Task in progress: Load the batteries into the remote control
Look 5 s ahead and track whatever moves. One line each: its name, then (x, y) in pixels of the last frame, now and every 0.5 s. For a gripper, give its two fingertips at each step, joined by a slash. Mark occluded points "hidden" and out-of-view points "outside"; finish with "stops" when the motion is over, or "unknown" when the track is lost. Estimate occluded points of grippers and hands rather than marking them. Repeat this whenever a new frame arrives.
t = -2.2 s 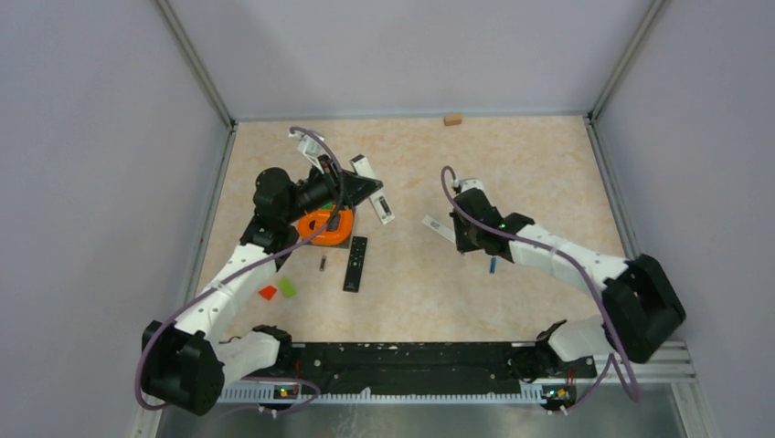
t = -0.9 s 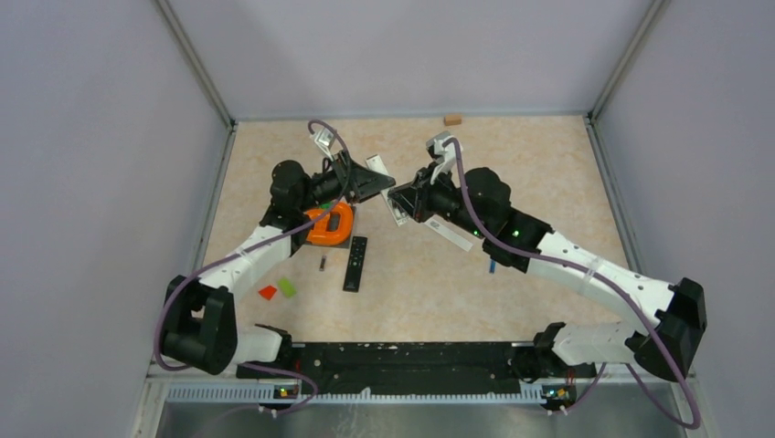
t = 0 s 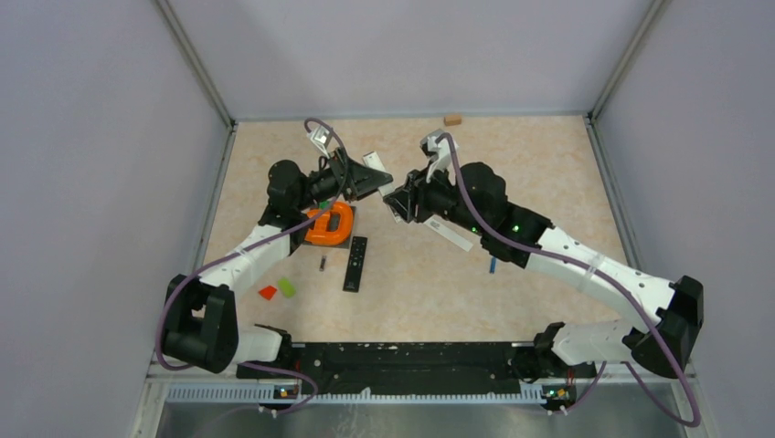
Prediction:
white remote control: (384, 186) (381, 183) (379, 180) (379, 179) (381, 181) (380, 182) (380, 185) (377, 186) (375, 188) (369, 196) (368, 197)
robot's left gripper: (391, 178)/(391, 175) (388, 174)/(389, 172) (385, 171)/(386, 169) (385, 170)/(386, 169) (385, 172)/(386, 170) (385, 172)/(385, 170) (384, 177)/(385, 174) (381, 178)/(382, 175) (379, 179)/(381, 176) (375, 192)/(378, 188) (373, 194)/(376, 189)
robot's right gripper: (385, 196)/(394, 190) (383, 193)/(411, 191) (380, 194)/(399, 206) (384, 186)/(394, 200) (382, 185)/(391, 198) (383, 189)/(389, 198) (390, 189)/(404, 199) (391, 210)/(407, 208) (392, 206)/(413, 203) (371, 213)/(393, 199) (371, 213)/(380, 206)

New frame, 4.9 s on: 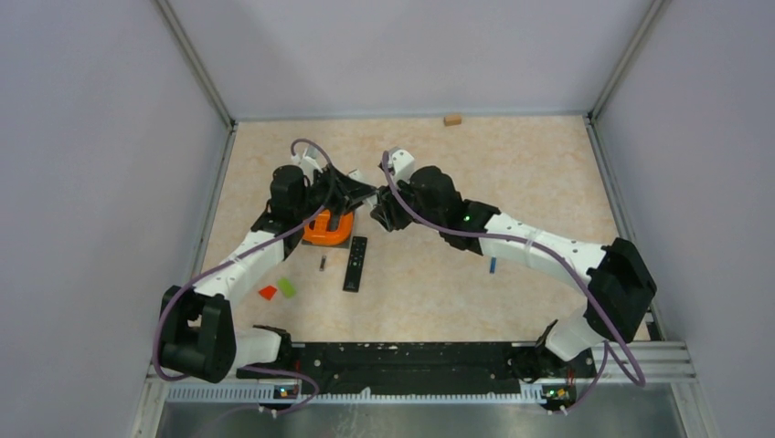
white remote control: (368, 197) (368, 197) (372, 202) (400, 233) (415, 260) (419, 268) (422, 272) stops
robot's left gripper: (374, 194)/(377, 189) (373, 193)/(376, 189) (368, 196)/(376, 184) (336, 205)/(353, 184) (337, 210)/(355, 191) (340, 210)/(357, 191) (341, 213)/(358, 194) (340, 213)/(358, 196) (335, 211)/(354, 194) stops
robot's right gripper: (371, 213)/(380, 206) (367, 214)/(379, 204) (370, 214)/(377, 208) (411, 249)/(417, 241) (424, 275)/(428, 266) (427, 277)/(431, 269) (432, 282)/(435, 273) (433, 287)/(439, 273) (427, 240)/(447, 221) (443, 245)/(449, 241) (436, 272)/(441, 268)

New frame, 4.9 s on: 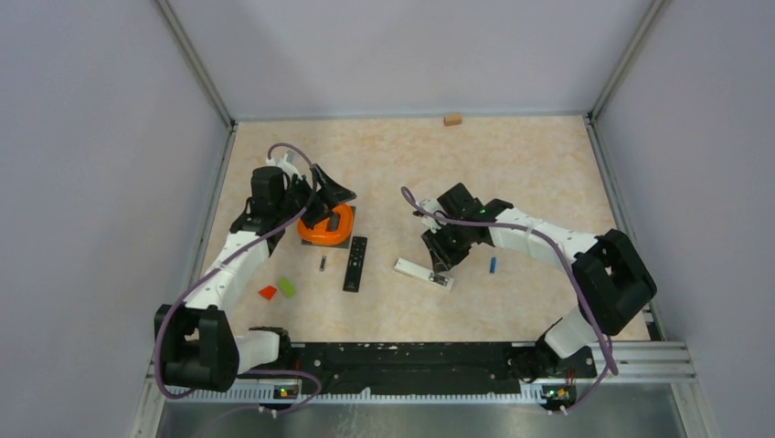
white battery cover: (448, 233) hidden hidden (448, 233) (448, 233) (447, 234) (446, 235) (443, 233) (435, 233) (428, 235) (424, 237)
robot's left gripper: (334, 211)/(354, 194) (334, 211)/(354, 195) (334, 211)/(354, 195) (332, 211)/(353, 195) (331, 210)/(352, 194) (335, 209)/(355, 194) (345, 210)/(363, 194) (371, 219)/(389, 205) (385, 227)/(402, 213) (396, 233)/(410, 220) (406, 226)/(410, 221)
robot's right gripper: (435, 270)/(440, 266) (441, 275)/(444, 272) (441, 275)/(444, 272) (436, 262)/(451, 250) (444, 245)/(461, 232) (449, 250)/(459, 240) (453, 245)/(459, 240) (451, 245)/(456, 240) (442, 243)/(448, 239) (433, 246)/(438, 242) (430, 247)/(434, 243)

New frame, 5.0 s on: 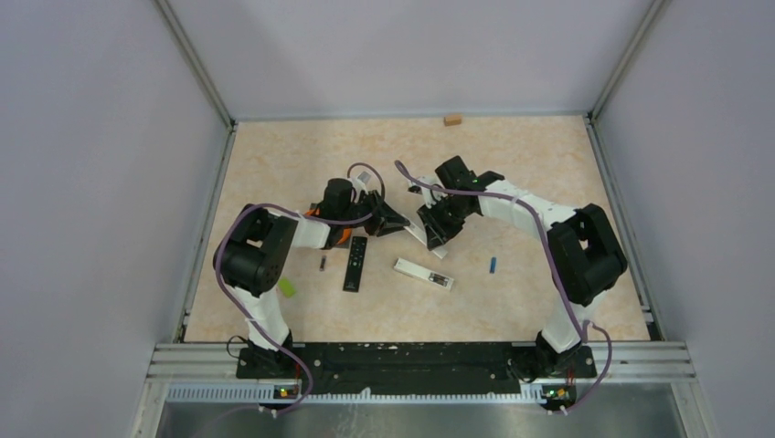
white remote control: (424, 273) (424, 273) (424, 273) (424, 273) (424, 273) (424, 273) (424, 273) (424, 273) (429, 266) (440, 255) (441, 251)
white battery cover: (424, 237) (423, 236) (414, 213) (408, 196) (407, 191) (434, 204) (470, 222) (495, 216) stops
robot's left gripper: (407, 225)/(409, 222) (410, 218)/(410, 218) (397, 198)/(398, 198) (389, 183)/(389, 183) (388, 181)/(388, 181) (387, 196)/(390, 184) (387, 251)/(408, 245) (408, 286)/(427, 271) (422, 274)/(435, 256) (434, 253)/(445, 233) (448, 267)/(460, 248)
robot's right gripper: (430, 247)/(434, 243) (421, 251)/(437, 237) (420, 227)/(443, 226) (427, 202)/(439, 212) (426, 193)/(431, 199) (428, 201)/(428, 201) (473, 222)/(474, 222) (494, 214)/(495, 214) (497, 211)/(498, 211) (501, 213)/(501, 213) (503, 217)/(503, 217)

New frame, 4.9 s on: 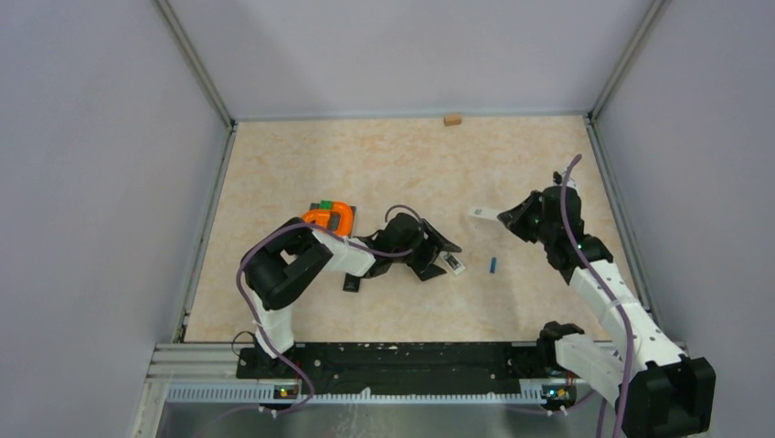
white remote control: (441, 253) (447, 234) (449, 225) (450, 226) (450, 226) (449, 225) (449, 226) (450, 228) stops
white battery cover: (499, 215) (499, 215) (482, 217) (468, 218) (455, 219) (453, 218) (453, 221) (454, 224) (454, 227) stops
robot's left gripper: (446, 268)/(459, 248) (456, 246)/(463, 232) (428, 233)/(441, 216) (388, 221)/(408, 203) (401, 224)/(418, 210) (404, 225)/(420, 211) (407, 222)/(422, 209) (409, 220)/(423, 208) (409, 222)/(424, 211) (417, 222)/(431, 213) (422, 224)/(434, 216)
robot's right gripper: (502, 216)/(503, 216) (505, 217)/(505, 217) (490, 217)/(491, 217) (468, 216)/(469, 216) (465, 218)/(465, 218) (466, 218)/(466, 219) (468, 222)/(468, 222) (470, 226)/(470, 226) (472, 230)/(473, 230) (475, 234)/(476, 234) (474, 237)/(475, 237)

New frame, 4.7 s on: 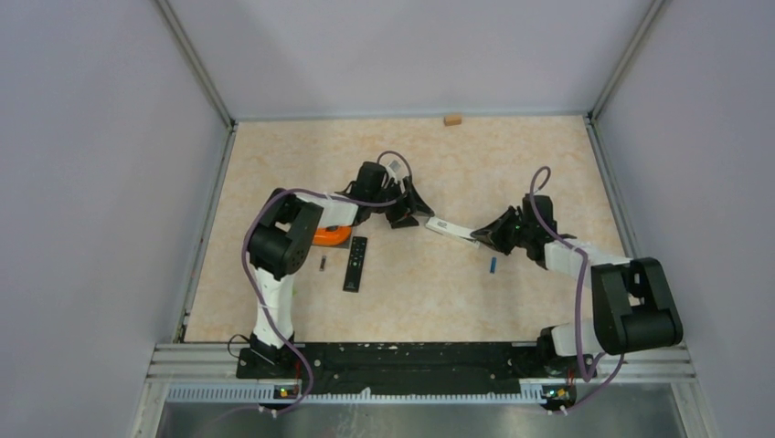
robot's right gripper: (474, 236)/(475, 236) (476, 237)/(476, 237) (477, 238)/(477, 239) (477, 239)/(481, 243) (482, 247)/(491, 255) (477, 242)/(487, 250) (479, 243)/(482, 246) (483, 235)/(490, 240) (491, 233)/(497, 237) (488, 227)/(491, 229) (487, 223)/(488, 224)

